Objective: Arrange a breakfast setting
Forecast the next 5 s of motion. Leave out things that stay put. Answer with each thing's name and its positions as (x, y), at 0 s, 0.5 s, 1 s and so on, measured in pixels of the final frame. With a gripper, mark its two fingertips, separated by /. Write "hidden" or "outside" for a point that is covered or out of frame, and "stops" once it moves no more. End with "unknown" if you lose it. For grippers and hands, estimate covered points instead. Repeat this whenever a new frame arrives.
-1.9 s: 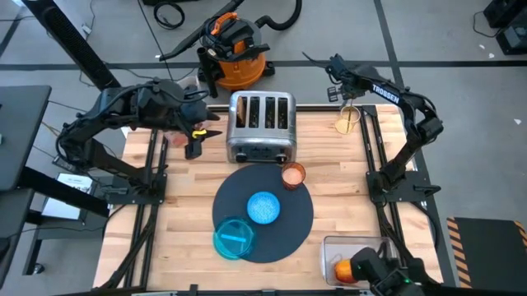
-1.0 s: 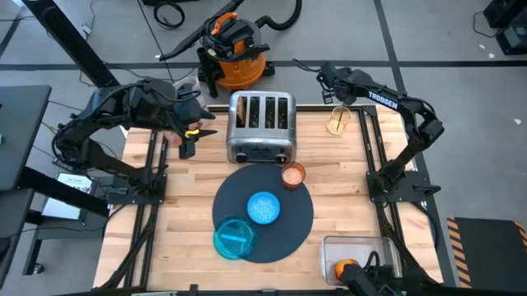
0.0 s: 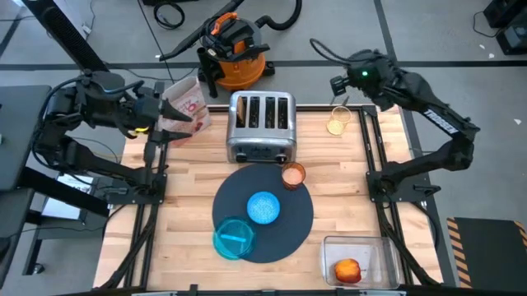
gold spoon: (338, 89) (318, 123) (304, 180) (298, 218) (297, 237) (292, 227) (294, 227) (294, 223) (297, 221) stops
robot's right gripper: (350, 66)/(351, 66) (324, 104)/(325, 104) (308, 159)/(308, 159) (301, 201)/(302, 201) (299, 213)/(299, 213) (295, 203)/(296, 203) (295, 205)/(296, 204) (296, 199)/(296, 199) stops

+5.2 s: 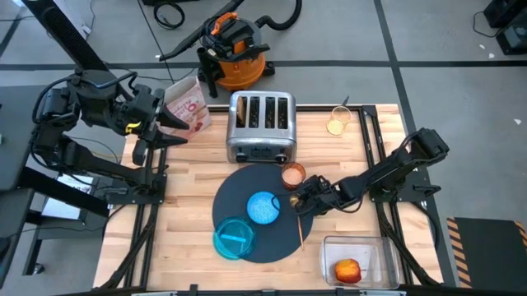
robot's left gripper: (192, 129)/(188, 141) (192, 129)/(189, 141) (192, 129)/(188, 141) (191, 129)/(188, 142) (191, 130)/(188, 142) (191, 130)/(188, 143) (191, 130)/(188, 142) (190, 138)/(186, 151) (188, 150)/(182, 164) (193, 148)/(188, 162) (207, 153)/(203, 167)
robot's right gripper: (298, 198)/(301, 196) (303, 205)/(306, 203) (297, 219)/(301, 218) (297, 216)/(300, 215) (297, 214)/(299, 214) (295, 209)/(297, 209) (294, 208)/(298, 208) (293, 209)/(297, 209) (301, 221)/(305, 220) (334, 268)/(338, 267) (369, 272)/(372, 267)

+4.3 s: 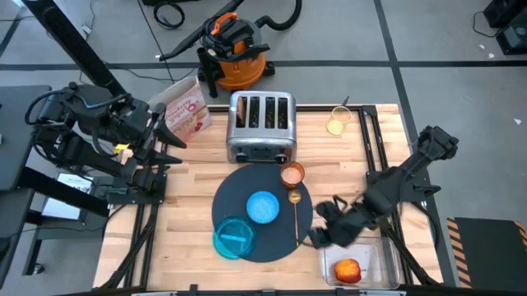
red and yellow apple: (348, 271) (348, 271) (348, 271) (348, 271) (348, 271) (348, 271) (348, 270) (350, 270) (345, 267) (313, 247) (268, 222)
robot's left gripper: (188, 148)/(183, 162) (202, 151)/(197, 165) (211, 157)/(207, 170) (210, 159)/(206, 172) (210, 157)/(208, 170) (211, 155)/(209, 168) (211, 154)/(209, 167) (212, 152)/(209, 166) (210, 157)/(207, 170) (199, 160)/(197, 173) (185, 153)/(186, 166)
robot's right gripper: (314, 247)/(318, 245) (358, 277)/(362, 274) (371, 273)/(370, 266) (366, 276)/(365, 269) (368, 277)/(366, 270) (367, 277)/(366, 272) (365, 273)/(365, 273) (371, 277)/(371, 276) (365, 276)/(365, 275) (320, 264)/(321, 264) (265, 232)/(265, 232)

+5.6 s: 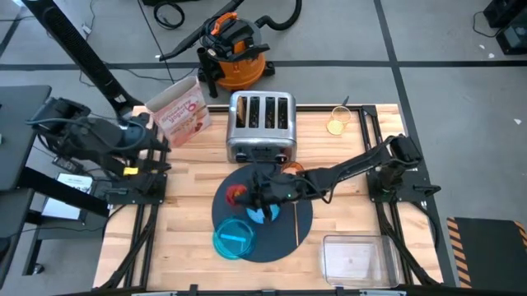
red and yellow apple: (237, 195) (239, 179) (232, 180) (225, 181) (232, 183) (239, 185) stops
robot's right gripper: (233, 199)/(233, 200) (232, 181)/(233, 182) (234, 178)/(235, 178) (218, 184)/(218, 184) (226, 186)/(227, 187) (233, 189)/(233, 190) (234, 190)/(235, 190) (233, 189)/(234, 190) stops

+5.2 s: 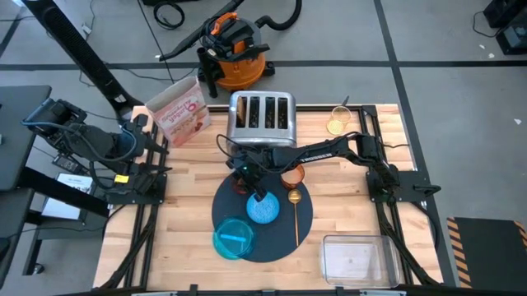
robot's left gripper: (170, 154)/(168, 168) (171, 153)/(168, 167) (171, 152)/(169, 166) (173, 152)/(171, 166) (171, 150)/(169, 164) (160, 132)/(159, 145) (161, 105)/(167, 115) (171, 90)/(182, 96) (170, 82)/(182, 87) (178, 86)/(192, 95) (187, 92)/(197, 100)
robot's right gripper: (232, 184)/(235, 188) (231, 184)/(234, 188) (227, 182)/(230, 186) (214, 176)/(217, 180) (200, 170)/(202, 172) (195, 179)/(195, 179) (244, 182)/(244, 182) (288, 202)/(288, 201) (294, 215)/(294, 215) stops

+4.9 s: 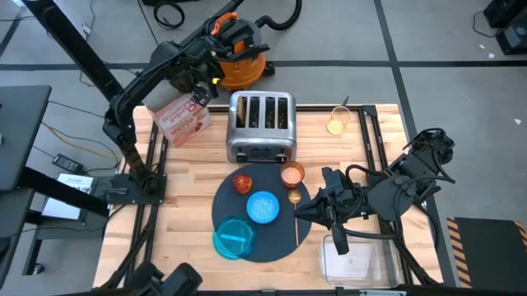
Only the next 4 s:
pink and white cereal box: (179, 112) (177, 113) (176, 114) (181, 123) (185, 138) (178, 185) (159, 223) (159, 231) (165, 233)
robot's left gripper: (185, 91)/(197, 99) (181, 107)/(188, 114) (180, 108)/(180, 109) (180, 115)/(180, 116) (186, 136)/(186, 136) (188, 175)/(188, 175) (157, 222)/(157, 222) (153, 235)/(153, 235) (153, 232)/(153, 232)
robot's right gripper: (293, 215)/(293, 214) (294, 217)/(294, 216) (292, 217)/(292, 216) (291, 218)/(290, 213) (290, 214)/(290, 203) (279, 231)/(278, 220) (266, 246)/(265, 236) (231, 247)/(232, 227) (212, 243)/(215, 219)

